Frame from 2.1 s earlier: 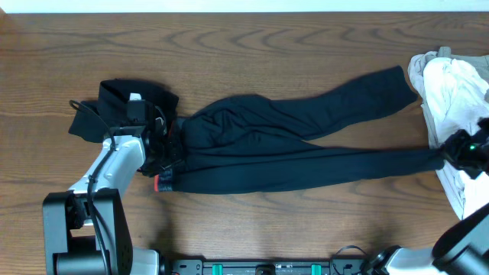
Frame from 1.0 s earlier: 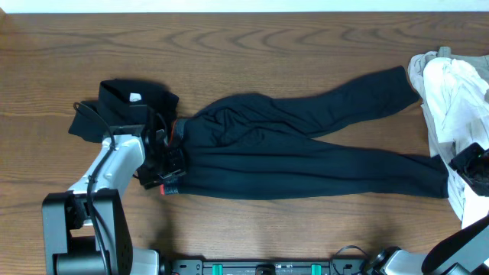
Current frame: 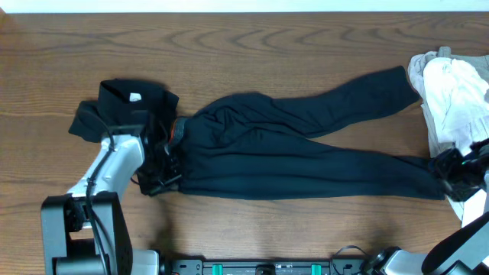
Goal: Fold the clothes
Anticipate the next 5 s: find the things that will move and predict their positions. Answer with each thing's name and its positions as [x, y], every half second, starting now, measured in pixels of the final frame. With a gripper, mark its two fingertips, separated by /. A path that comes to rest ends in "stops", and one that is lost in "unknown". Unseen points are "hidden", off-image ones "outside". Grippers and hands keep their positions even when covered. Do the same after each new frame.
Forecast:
dark leggings with red waistband: [289, 144] [293, 144] [292, 145] [290, 145] [289, 146] [289, 146] [289, 145] [291, 150] [296, 151] [295, 135] [286, 125]
robot's left gripper: [177, 187]/[178, 186] [169, 160]/[170, 160] [167, 161]/[168, 161] [165, 167]/[166, 167] [160, 163]/[161, 162] [160, 162]/[161, 162] [160, 164]/[161, 164] [158, 188]/[158, 187] [148, 188]/[149, 187] [154, 169]/[155, 169] [150, 151]/[150, 151]
robot's right gripper: [425, 169]/[438, 187] [413, 181]/[425, 199] [413, 192]/[421, 204] [437, 180]/[437, 180] [420, 182]/[432, 199] [418, 194]/[419, 196] [431, 183]/[431, 183] [458, 177]/[458, 177] [472, 156]/[472, 156] [436, 99]/[436, 99] [442, 81]/[442, 81]

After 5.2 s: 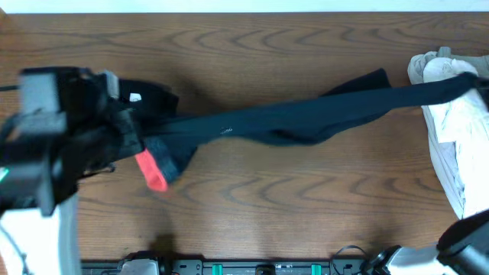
dark leggings with red waistband: [283, 121] [275, 141] [229, 156] [242, 123] [209, 126] [209, 126] [214, 123] [220, 114] [247, 89] [286, 80] [298, 94]
robot's left gripper: [135, 128]/[136, 128] [129, 129]/[130, 129] [64, 122]/[66, 122] [104, 71]/[105, 71] [163, 51]/[165, 52] [183, 52]/[184, 53] [182, 30]/[183, 31] [176, 31]/[177, 31] [174, 30]/[175, 30] [176, 19]/[178, 19] [172, 52]/[173, 53]
robot's right gripper: [480, 81]/[480, 81] outside outside outside outside [337, 64]/[350, 50] [220, 125]/[228, 91] [207, 77]/[207, 77] [288, 23]/[288, 23] outside [401, 48]/[401, 48]

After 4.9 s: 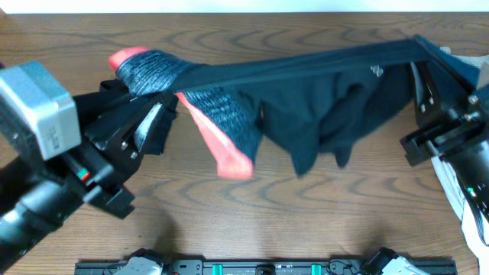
dark leggings with red waistband: [294, 93] [313, 99] [322, 128] [322, 128] [322, 128] [322, 128] [279, 117] [264, 113] [265, 112] [269, 107] [269, 106]
robot's left gripper: [159, 69]/[161, 70] outside [175, 20]/[204, 27] [224, 50]/[248, 58] [239, 74]/[261, 83] [248, 77]/[249, 78] [169, 73]/[170, 73] [169, 73]/[170, 73] [169, 74]/[170, 74] [168, 76]/[171, 76] [158, 66]/[173, 66]
robot's right gripper: [410, 44]/[410, 44] outside [367, 35]/[423, 33] [363, 63]/[415, 66] [362, 80]/[413, 84] [368, 90]/[397, 93] [335, 117]/[358, 118] [322, 159]/[341, 159] [335, 165]/[339, 165] [380, 137]/[383, 138] [364, 84]/[387, 90]

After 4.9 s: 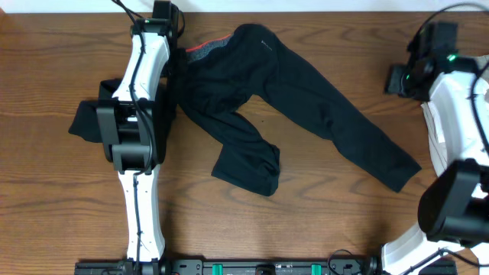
dark leggings with red waistband: [269, 106] [269, 106] [269, 106] [271, 106] [273, 105] [274, 106] [275, 107] [275, 107] [275, 107] [275, 107] [279, 102]
robot's left gripper: [161, 73]/[174, 73] [141, 44]/[163, 42] [106, 30]/[136, 26] [106, 34]/[137, 30] [105, 31]/[137, 27] [104, 38]/[141, 33] [145, 63]/[175, 59] [176, 83]/[200, 82] [196, 115]/[208, 115] [200, 145]/[201, 145] [201, 150]/[202, 150]
robot's right gripper: [384, 84]/[406, 89] [281, 141]/[304, 135] [264, 183]/[286, 176] [309, 162]/[309, 162] [313, 150]/[330, 134] [332, 167]/[365, 164] [319, 148]/[335, 153] [332, 147]/[343, 153] [356, 148]/[366, 153] [366, 151]/[374, 155] [372, 125]/[378, 128]

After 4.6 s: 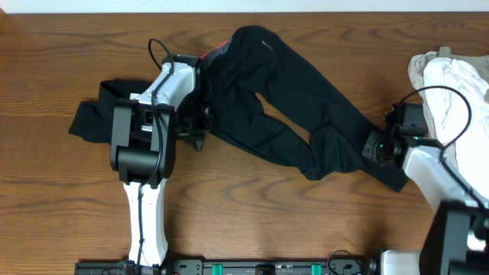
dark leggings with red waistband: [275, 107] [281, 100] [284, 95] [285, 95] [287, 95] [287, 95] [287, 95] [287, 95] [287, 95] [288, 94] [296, 101]
robot's left gripper: [199, 151]/[200, 151] [200, 140]/[201, 141] [189, 120]/[208, 121] [192, 96]/[215, 97] [192, 96]/[215, 98] [193, 95]/[216, 96] [199, 112]/[220, 113] [202, 123]/[221, 125] stops
robot's right gripper: [367, 148]/[374, 151] [383, 115]/[387, 117] [377, 86]/[400, 98] [350, 118]/[373, 128] [327, 145]/[340, 148] [345, 149]/[345, 149] [349, 133]/[362, 137] [333, 132]/[346, 136] [335, 138]/[336, 138] [365, 130]/[365, 130] [414, 163]/[414, 163]

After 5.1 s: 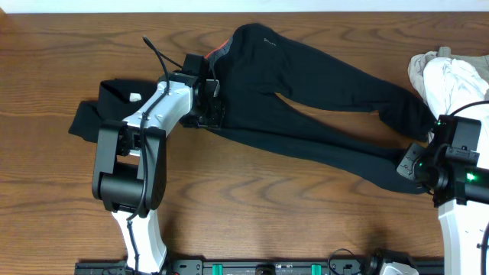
dark leggings with red waistband: [298, 103] [298, 107] [298, 111] [298, 111] [298, 111] [298, 112] [298, 112] [290, 122] [283, 128] [283, 144] [284, 145]
robot's left gripper: [202, 123]/[221, 125] [202, 123]/[221, 125] [202, 123]/[222, 125] [202, 123]/[222, 125] [199, 128]/[219, 129] [186, 110]/[211, 111] [192, 119]/[214, 121] [188, 152]/[189, 152] [169, 169]/[170, 169] [164, 170]/[167, 170] [161, 183]/[174, 180]
robot's right gripper: [414, 164]/[414, 164] [393, 167]/[414, 178] [398, 190]/[416, 206] [392, 205]/[405, 221] [416, 213]/[416, 213] [442, 202]/[442, 202] [443, 201]/[443, 201] [446, 198]/[446, 198] [451, 192]/[451, 192] [449, 186]/[449, 186] [441, 176]/[456, 198]

